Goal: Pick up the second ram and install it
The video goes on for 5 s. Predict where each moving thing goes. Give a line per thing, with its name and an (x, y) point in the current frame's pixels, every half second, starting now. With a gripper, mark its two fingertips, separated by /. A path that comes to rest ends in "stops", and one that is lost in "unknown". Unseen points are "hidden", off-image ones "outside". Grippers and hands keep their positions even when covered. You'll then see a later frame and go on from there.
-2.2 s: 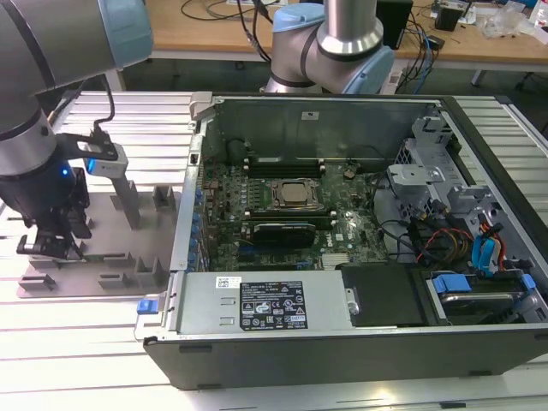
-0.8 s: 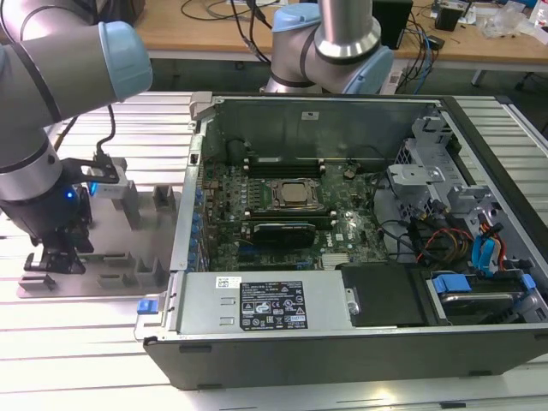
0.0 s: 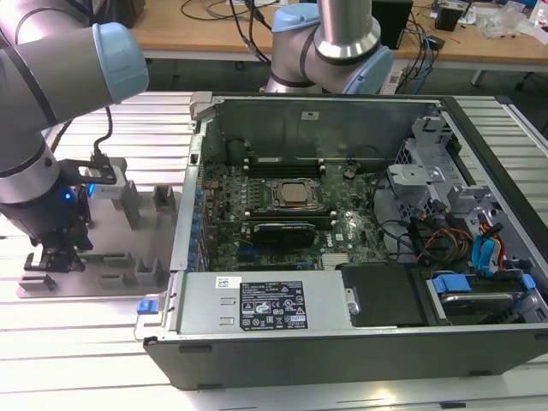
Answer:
gripper: (72, 259)/(65, 277) (72, 259)/(65, 277) (72, 259)/(65, 278) (69, 267)/(68, 270) (69, 268)/(69, 269) (69, 268)/(69, 269) (68, 267)/(68, 268) (66, 264)/(66, 264) stops

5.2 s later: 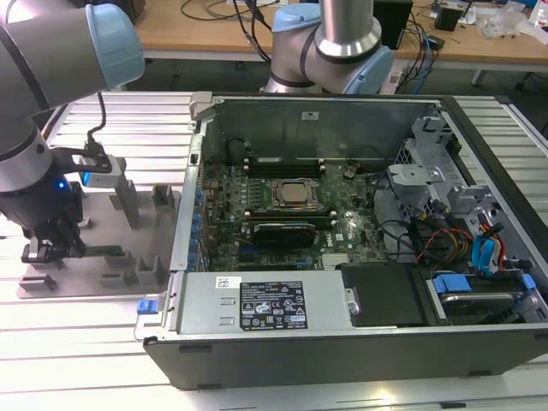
green RAM stick: (75, 252) (75, 251) (74, 250) (74, 250) (73, 249) (69, 243) (66, 238) (63, 234) (61, 230) (59, 227) (57, 224)
gripper: (65, 261)/(65, 262) (64, 260)/(64, 261) (64, 259)/(63, 260) (63, 258)/(63, 258) (63, 257)/(62, 258) (60, 252)/(60, 253) (56, 245)/(56, 246) (55, 241)/(54, 242) (52, 237)/(52, 237) (51, 234)/(51, 234) (50, 231)/(50, 232)

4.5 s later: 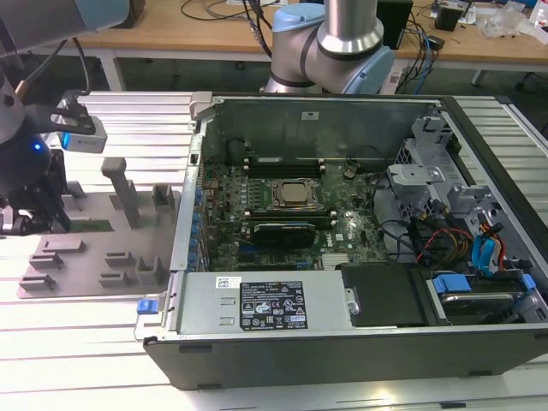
green RAM stick: (59, 227) (57, 224) (55, 222) (54, 220) (54, 220) (53, 217) (46, 208) (39, 199) (36, 194) (33, 191) (31, 188)
gripper: (51, 234)/(51, 234) (50, 231)/(50, 232) (49, 229)/(49, 229) (48, 227)/(48, 228) (48, 226)/(48, 227) (48, 226)/(48, 227) (43, 217)/(43, 218) (36, 204)/(35, 205) (33, 199)/(33, 200) (30, 194)/(30, 195) (29, 192)/(29, 193)

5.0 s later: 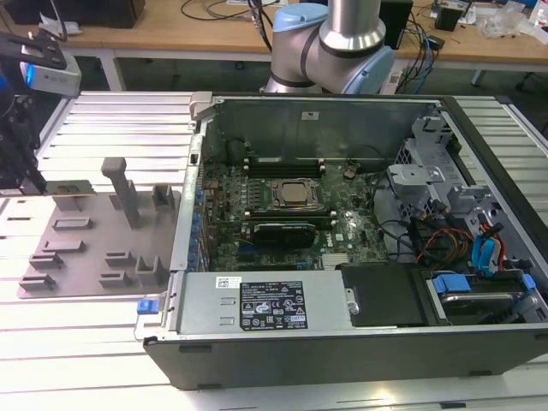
green RAM stick: (31, 188) (28, 185) (27, 182) (25, 179) (22, 175) (18, 169) (11, 159) (14, 154) (28, 154) (44, 154) (61, 154)
gripper: (29, 192)/(29, 193) (27, 188)/(26, 188) (25, 185)/(25, 186) (24, 183)/(23, 184) (23, 181)/(23, 182) (18, 173)/(18, 174) (9, 157)/(9, 158) (10, 157)/(9, 157) (32, 157)/(32, 157) (46, 157)/(46, 157) (67, 157)/(66, 158)

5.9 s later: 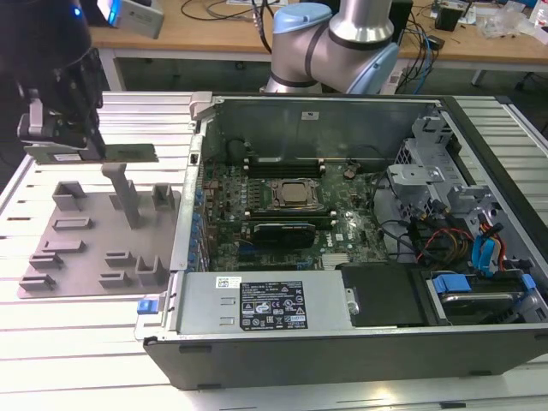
green RAM stick: (91, 154) (118, 154) (146, 154) (165, 154) (185, 154) (204, 154) (221, 154) (239, 155) (254, 157) (267, 161) (280, 165)
gripper: (97, 157)/(97, 158) (122, 157)/(122, 158) (149, 157)/(149, 158) (166, 158)/(166, 158) (190, 158)/(190, 159) (207, 158)/(207, 159) (222, 159)/(222, 159) (237, 159)/(237, 160) (257, 159)/(257, 160) (277, 160)/(277, 161) (288, 164)/(288, 164)

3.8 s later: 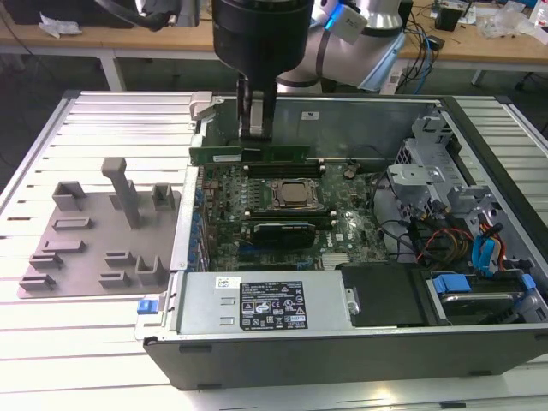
green RAM stick: (249, 155) (262, 159) (275, 164) (288, 168) (301, 169) (308, 169) (313, 170) (312, 171) (312, 173) (312, 174) (311, 178)
gripper: (250, 159)/(250, 160) (271, 160)/(272, 160) (287, 161)/(287, 161) (287, 172)/(287, 173) (297, 175)/(297, 176) (310, 173)/(310, 173) (309, 175)/(309, 176) (309, 180)/(309, 180) stops

